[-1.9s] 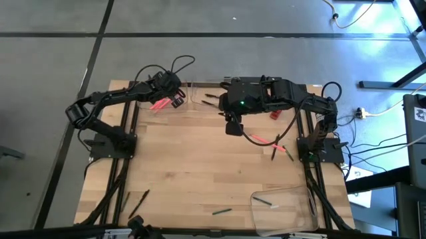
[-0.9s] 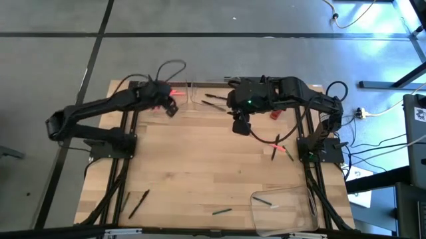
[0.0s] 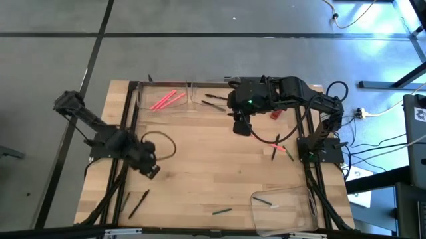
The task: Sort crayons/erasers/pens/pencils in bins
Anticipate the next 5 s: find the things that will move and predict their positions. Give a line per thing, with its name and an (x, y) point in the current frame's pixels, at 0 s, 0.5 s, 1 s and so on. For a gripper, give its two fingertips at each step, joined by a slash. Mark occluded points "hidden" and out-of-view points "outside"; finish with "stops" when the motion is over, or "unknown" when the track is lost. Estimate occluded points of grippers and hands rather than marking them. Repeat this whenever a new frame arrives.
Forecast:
robot's left gripper: (146, 170)/(149, 172) (143, 188)/(146, 190) (144, 194)/(147, 196) (145, 196)/(148, 199) (145, 196)/(147, 198) (142, 197)/(146, 200) (141, 192)/(145, 195) (145, 192)/(149, 195) stops
robot's right gripper: (228, 115)/(230, 106) (228, 125)/(228, 116) stops

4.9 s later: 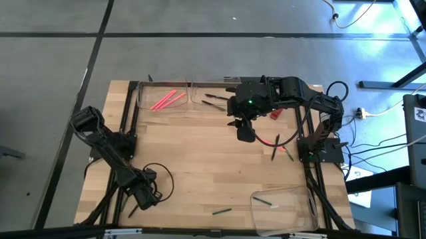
black pen: (139, 204) (147, 202) (159, 191) (175, 169) (188, 137) (197, 98) (201, 93) (204, 96) (205, 97) (211, 102) (211, 101)
robot's left gripper: (146, 194)/(146, 194) (151, 195)/(151, 195) (164, 184)/(164, 184) (177, 163)/(177, 163) (193, 131)/(193, 131) (197, 92)/(197, 92) (203, 82)/(203, 82) (206, 91)/(206, 91) (205, 92)/(206, 93) (204, 91)/(206, 93) (192, 108)/(193, 111)
robot's right gripper: (228, 125)/(228, 116) (228, 125)/(228, 116) (228, 125)/(228, 116) (228, 125)/(228, 116) (228, 124)/(228, 115) (228, 119)/(229, 110) (227, 107)/(229, 99) stops

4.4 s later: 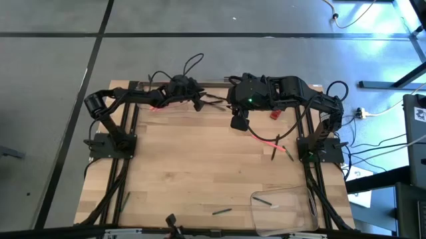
robot's left gripper: (205, 91)/(206, 94) (198, 99)/(199, 102) (168, 143)/(170, 145) (147, 175)/(150, 177) (137, 191)/(140, 193) (128, 194)/(131, 196) (126, 196)/(129, 198) (128, 194)/(131, 196) (127, 197)/(129, 200) (128, 197)/(130, 200) (132, 198)/(134, 201)

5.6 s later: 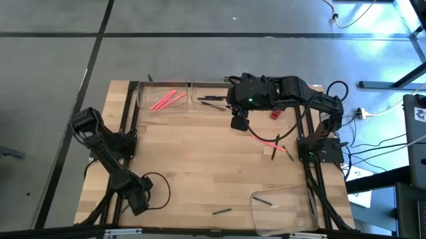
green crayon: (128, 206) (128, 205) (133, 205) (148, 196) (156, 188) (158, 185) (159, 185) (159, 185) (159, 185) hidden hidden
robot's left gripper: (133, 198)/(135, 201) (133, 198)/(133, 200) (136, 199)/(136, 200) (154, 190)/(155, 191) (164, 180)/(165, 181) (163, 179)/(165, 182) (162, 180)/(164, 183) (158, 181)/(160, 184) stops

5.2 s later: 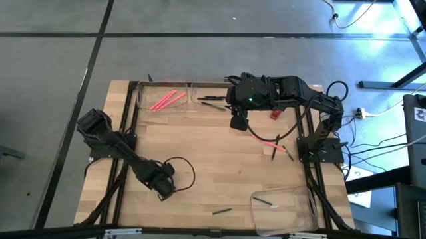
robot's left gripper: (160, 183)/(160, 183) (163, 180)/(163, 180) (174, 163)/(174, 163) (182, 153)/(182, 153) (186, 153)/(186, 153) (187, 150)/(187, 151) (186, 149)/(186, 149) (186, 147)/(186, 148) (186, 147)/(187, 147) stops
robot's right gripper: (226, 106)/(228, 98) (226, 108)/(228, 99) (228, 125)/(228, 116) (229, 140)/(225, 132) (215, 147)/(212, 140) (199, 147)/(196, 140) (192, 144)/(189, 137) (193, 147)/(189, 140) stops

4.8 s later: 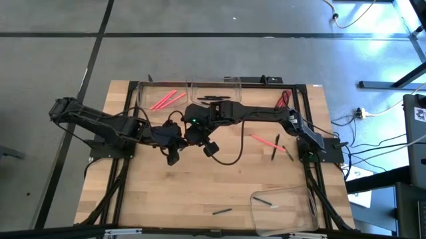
green crayon: (186, 147) (186, 146) (186, 146) (192, 145) (215, 145) (235, 165) hidden hidden hidden hidden hidden
robot's left gripper: (188, 145)/(188, 145) (188, 144)/(188, 145) (187, 144)/(188, 146) (177, 143)/(178, 148) (175, 150)/(176, 155) (180, 158)/(180, 163) (185, 156)/(184, 162) stops
robot's right gripper: (191, 146)/(189, 143) (190, 145)/(189, 143) (189, 145)/(189, 143) (193, 145)/(192, 144) (218, 144)/(217, 143) (242, 172)/(241, 169) (272, 197)/(273, 196) (279, 214)/(280, 212) (267, 213)/(269, 212) (264, 210)/(268, 207) (265, 208)/(270, 204)

